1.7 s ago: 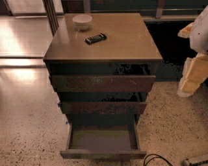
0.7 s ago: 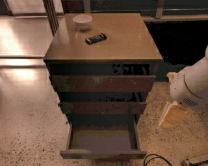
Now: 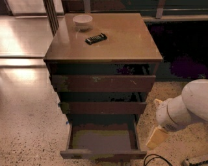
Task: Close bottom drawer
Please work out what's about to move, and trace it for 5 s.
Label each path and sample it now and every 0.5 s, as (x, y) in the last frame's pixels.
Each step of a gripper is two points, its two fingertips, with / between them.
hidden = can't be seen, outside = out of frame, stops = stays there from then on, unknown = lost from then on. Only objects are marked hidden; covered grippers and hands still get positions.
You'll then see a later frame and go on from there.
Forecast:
robot gripper: (155, 100)/(149, 148) (154, 101)/(147, 148) (149, 106)/(142, 150) (143, 113)/(135, 152) (136, 118)/(129, 155) (132, 122)/(125, 158) (132, 124)/(125, 160) (131, 131)/(125, 163) (128, 140)/(124, 161) (126, 148)/(124, 158) (126, 154)/(126, 156)

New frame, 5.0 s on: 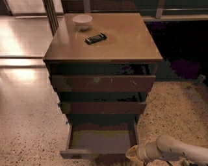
dark brown drawer: (103, 137) (103, 137) (103, 137) (103, 137) (103, 137) (103, 137) (103, 137) (103, 136) (103, 132) stops
robot gripper: (126, 154)/(126, 156) (126, 155)/(126, 156) (126, 155)/(126, 157) (126, 156)/(126, 158) (125, 157)/(125, 158) (123, 158)/(123, 159) (122, 157)/(122, 159) (122, 153)/(122, 155) (122, 147)/(122, 148) (121, 147)/(121, 149) (120, 148)/(120, 150)

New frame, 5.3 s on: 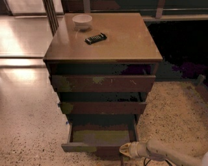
dark brown drawer: (103, 132) (103, 132) (103, 130) (103, 128) (103, 125) (103, 125) (103, 125) (103, 125) (103, 125) (103, 125) (103, 123)
robot gripper: (120, 149)/(120, 150) (120, 150)/(120, 152) (121, 147)/(121, 148) (124, 141)/(124, 143) (126, 135)/(126, 137) (125, 136)/(125, 137) (123, 137)/(123, 139) stops

